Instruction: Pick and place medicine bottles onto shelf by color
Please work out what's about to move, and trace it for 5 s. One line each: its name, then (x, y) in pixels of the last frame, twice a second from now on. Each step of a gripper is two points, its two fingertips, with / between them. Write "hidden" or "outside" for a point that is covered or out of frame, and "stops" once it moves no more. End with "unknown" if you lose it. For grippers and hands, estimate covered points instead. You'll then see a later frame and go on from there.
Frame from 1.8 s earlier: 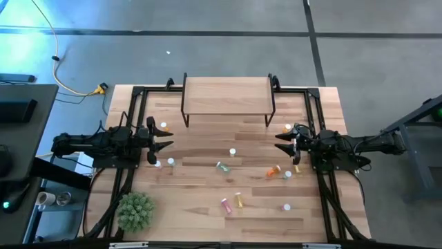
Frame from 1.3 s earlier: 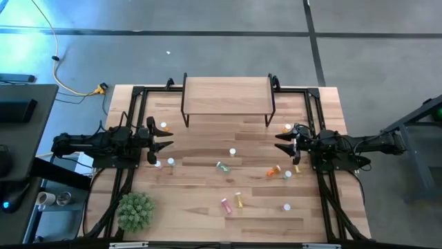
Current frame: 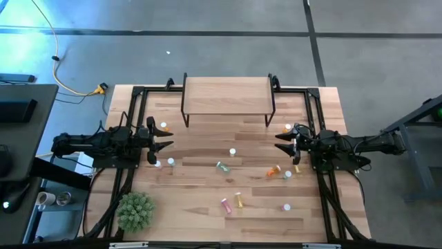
robot's right gripper: (274, 144)/(275, 137) (274, 144)/(275, 137) (274, 144)/(275, 137) (274, 143)/(275, 136) (276, 134)/(278, 126) (278, 131)/(280, 122) (274, 132)/(276, 123) (260, 139)/(262, 128) (246, 149)/(248, 138) (237, 151)/(239, 141) (229, 155)/(231, 145)

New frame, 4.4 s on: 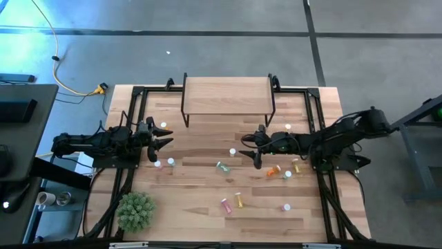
yellow bottle with white cap: (233, 153) (233, 153) (233, 153) (233, 153) (233, 152) (239, 127) (246, 93) (245, 79) (242, 81) stops
robot's right gripper: (239, 151)/(240, 140) (230, 154)/(232, 143) (228, 157)/(230, 146) (230, 155)/(232, 148) (230, 153)/(231, 149) (233, 131)/(234, 126) (243, 87)/(247, 83) (242, 78)/(245, 74) (239, 82)/(242, 79) stops

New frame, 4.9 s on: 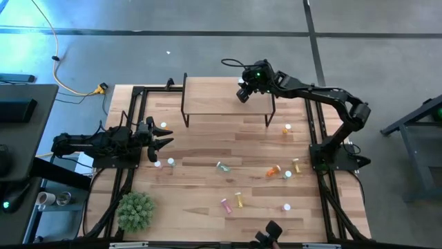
robot's left gripper: (173, 133)/(174, 139) (173, 133)/(174, 139) (173, 133)/(174, 139) (173, 132)/(174, 140) (174, 136)/(173, 145) (175, 142)/(175, 151) (171, 148)/(171, 157) (170, 153)/(171, 162) (170, 156)/(171, 164) (172, 157)/(173, 165) (171, 160)/(172, 165)
robot's right gripper: (239, 84)/(242, 81) (237, 84)/(243, 78) (239, 78)/(246, 71) (240, 92)/(246, 83) (242, 101)/(246, 92) stops

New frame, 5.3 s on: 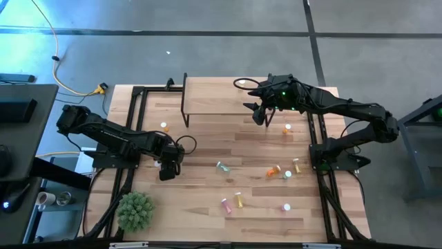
robot's left gripper: (171, 160)/(172, 165) (179, 148)/(179, 153) (184, 98)/(185, 104) (183, 69)/(186, 74) (191, 80)/(194, 84) (192, 84)/(195, 88) (192, 84)/(195, 87) (192, 81)/(196, 87) (193, 71)/(198, 77) (196, 79)/(200, 86) (204, 95)/(207, 103)
robot's right gripper: (244, 104)/(248, 94) (244, 103)/(248, 94) (244, 104)/(248, 94) (245, 104)/(249, 95) (251, 97)/(257, 89) (252, 98)/(258, 89) (253, 99)/(259, 91) (253, 99)/(259, 91) (253, 99)/(259, 90) (257, 104)/(263, 96) (262, 119)/(267, 110)

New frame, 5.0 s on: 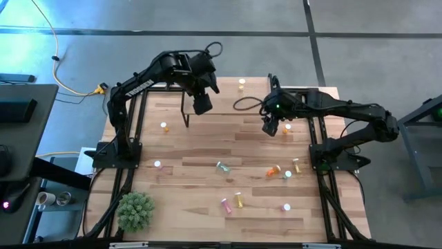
robot's left gripper: (204, 95)/(207, 103) (204, 115)/(206, 124) (201, 132)/(203, 140) (199, 149)/(200, 157) (200, 156)/(200, 165) stops
robot's right gripper: (262, 119)/(267, 110) (272, 133)/(276, 123) (283, 144)/(288, 134) (289, 166)/(295, 158) (285, 191)/(289, 183) (282, 205)/(288, 196) (286, 209)/(292, 199) (285, 206)/(292, 199) (284, 210)/(291, 202) (283, 210)/(289, 203) (283, 207)/(287, 203)

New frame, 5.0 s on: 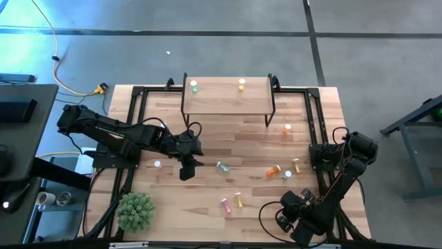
robot's left gripper: (203, 156)/(203, 164) (203, 142)/(204, 150) (201, 120)/(203, 129) (197, 113)/(199, 121) stops
robot's right gripper: (283, 207)/(287, 203) (269, 193)/(273, 189) (249, 151)/(253, 147) (243, 106)/(247, 101) (251, 87)/(254, 82) (258, 86)/(260, 82) (261, 82)/(263, 79) (260, 85)/(262, 81) stops

